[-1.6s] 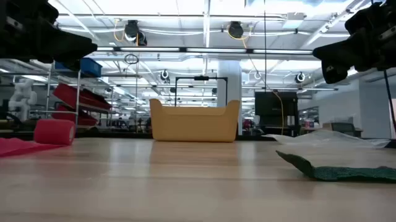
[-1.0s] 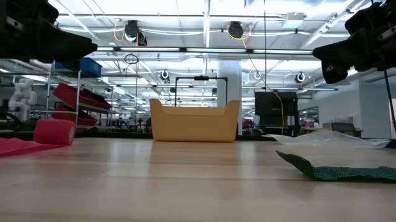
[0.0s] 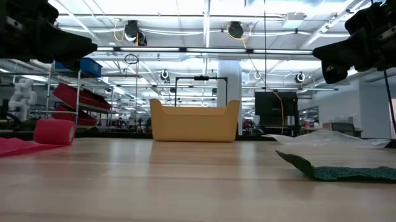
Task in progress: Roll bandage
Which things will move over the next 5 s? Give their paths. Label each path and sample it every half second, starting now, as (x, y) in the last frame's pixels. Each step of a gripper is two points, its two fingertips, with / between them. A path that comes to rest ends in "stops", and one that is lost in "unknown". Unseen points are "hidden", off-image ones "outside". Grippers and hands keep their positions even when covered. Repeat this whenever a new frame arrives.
robot's left gripper: (100, 48)/(94, 44) (100, 48)/(94, 44) (100, 48)/(94, 44) (100, 47)/(94, 43) (100, 47)/(94, 43) (104, 50)/(99, 46) (96, 45)/(96, 44) outside outside outside (146, 0)/outside
robot's right gripper: (314, 53)/(314, 53) (314, 53)/(314, 53) (314, 53)/(314, 53) (314, 53)/(314, 53) (314, 53)/(314, 53) (314, 53)/(314, 53) (314, 53)/(314, 53) (314, 53)/(314, 53) (314, 53)/(314, 53) (315, 57)/(315, 57) (314, 13)/(314, 13)

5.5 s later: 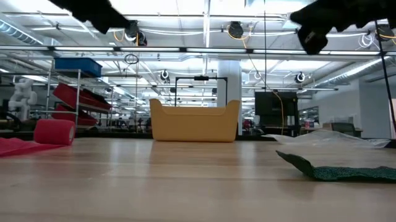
red bandage roll: (41, 138) (41, 138) (41, 138) (41, 138) (41, 138) (46, 138) (55, 137) (59, 136) (64, 134) (68, 130) (80, 121)
robot's left gripper: (133, 29)/(133, 28) (92, 72)/(91, 72) (49, 92)/(40, 91) (45, 113)/(21, 124) (46, 112)/(30, 125) (61, 114)/(49, 126) (73, 112)/(62, 124) (90, 116)/(80, 128) (94, 120)/(87, 129) (95, 122)/(94, 123) (125, 85)/(125, 87)
robot's right gripper: (290, 20)/(290, 20) (283, 38)/(283, 38) (283, 38)/(283, 38) (283, 38)/(283, 38) (283, 38)/(283, 38) (283, 38)/(283, 38) (283, 38)/(283, 38) (284, 38)/(284, 38) (284, 39)/(284, 39) (283, 38)/(283, 38) (268, 32)/(268, 32)

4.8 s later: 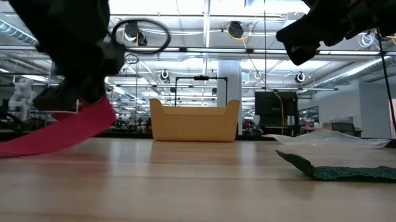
red bandage roll: (71, 128) (95, 111) (120, 95) (145, 78) (150, 75) (137, 74) (152, 75) (158, 76) (163, 77) (167, 78) (167, 78)
robot's left gripper: (111, 102)/(110, 103) (142, 60)/(142, 61) outside outside outside outside outside outside outside outside outside
robot's right gripper: (277, 37)/(277, 37) (259, 10)/(259, 11) outside outside outside outside outside outside outside outside outside

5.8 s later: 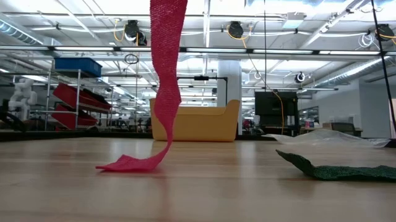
red bandage roll: (167, 78) (171, 78) (173, 78) (170, 82) (189, 76) (238, 77) (260, 79) (265, 66) (284, 51) (299, 48) (300, 50)
robot's left gripper: outside outside outside outside outside outside outside/(192, 20) outside outside outside outside

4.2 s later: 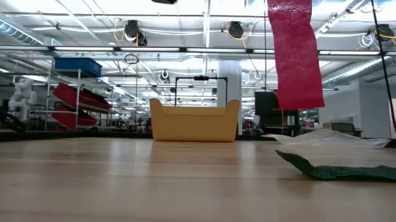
red bandage roll: (296, 53) (301, 45) (299, 54) (365, 50) (353, 50) (328, 51) (314, 54) (345, 52) (320, 55) (329, 54) (343, 48)

